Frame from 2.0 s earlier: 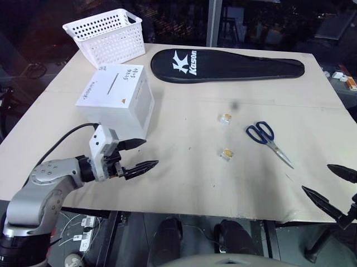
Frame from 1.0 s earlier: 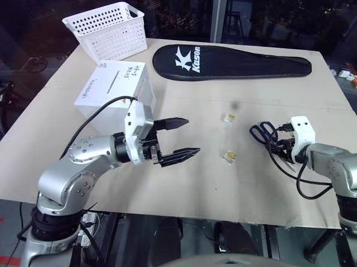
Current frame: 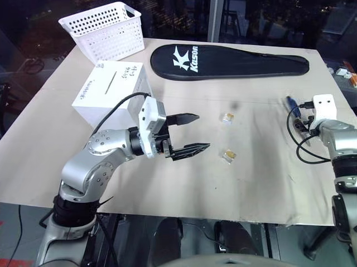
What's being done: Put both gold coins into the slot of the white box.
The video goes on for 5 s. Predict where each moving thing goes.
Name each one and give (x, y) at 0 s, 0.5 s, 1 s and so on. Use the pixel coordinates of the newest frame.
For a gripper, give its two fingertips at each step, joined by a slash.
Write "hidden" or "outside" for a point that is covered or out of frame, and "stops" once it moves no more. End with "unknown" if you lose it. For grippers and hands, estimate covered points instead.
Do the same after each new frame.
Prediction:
gold coin: (230, 154) (230, 154) (230, 154) (230, 154) (230, 152) (225, 143) (215, 136) (212, 137) (197, 124) (163, 92) (103, 55)
left gripper: (200, 117)/(210, 145) (192, 121)/(203, 146) (181, 141)/(186, 169) (182, 142)/(187, 171) (181, 141)/(186, 170) (193, 133)/(198, 153) (207, 133)/(210, 144) (208, 133)/(210, 140) (194, 123)/(197, 127) (162, 92)/(164, 95) (104, 56)/(105, 58)
right gripper: (298, 120)/(293, 122) (274, 121)/(259, 131) (237, 146)/(228, 155) (234, 148)/(228, 154) (233, 150)/(230, 152) (228, 140)/(226, 143) (218, 133)/(217, 136) (215, 132)/(214, 136) (216, 119)/(212, 129) (222, 88)/(211, 116) (217, 69)/(206, 105)

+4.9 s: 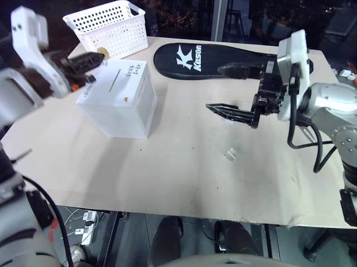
gold coin: (103, 53) (106, 66) (109, 78) hidden hidden hidden hidden hidden hidden hidden hidden
gold coin: hidden hidden hidden (229, 115) (229, 115) (228, 115) (228, 115) (226, 111) (215, 103) (206, 107) (205, 109)
left gripper: (103, 55)/(105, 57) (106, 66)/(107, 69) (108, 77)/(111, 80) (157, 100)/(170, 119) (171, 118)/(187, 140) (169, 121)/(186, 143) (170, 120)/(186, 143) (169, 118)/(186, 138) (178, 106)/(192, 120) (197, 100)/(204, 111) (200, 104)/(202, 108)
right gripper: (218, 70)/(206, 105) (217, 68)/(205, 105) (216, 68)/(204, 106) (229, 99)/(214, 119) (231, 112)/(223, 118) (231, 113)/(228, 116) (230, 113)/(228, 116) (229, 109)/(226, 112) (219, 100)/(216, 104) (211, 103)/(207, 109) (210, 104)/(205, 111)

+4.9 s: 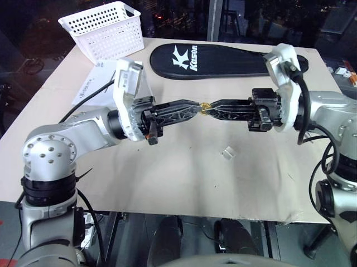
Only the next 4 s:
gold coin: (205, 108) (204, 109) (204, 112) (200, 112) (137, 71) (120, 73) (107, 75) hidden hidden
left gripper: (200, 104)/(202, 108) (200, 104)/(202, 108) (199, 110)/(202, 114) (196, 110)/(199, 114) (135, 71)/(138, 73) (119, 72)/(121, 75) (107, 73)/(109, 76) (115, 73)/(118, 77) (172, 90)/(183, 100)
right gripper: (210, 104)/(205, 111) (209, 104)/(205, 111) (208, 108)/(204, 115) (201, 102)/(200, 118) (214, 86)/(208, 122) (221, 77)/(213, 115) (227, 68)/(217, 107) (228, 62)/(217, 101) (250, 105)/(235, 129)

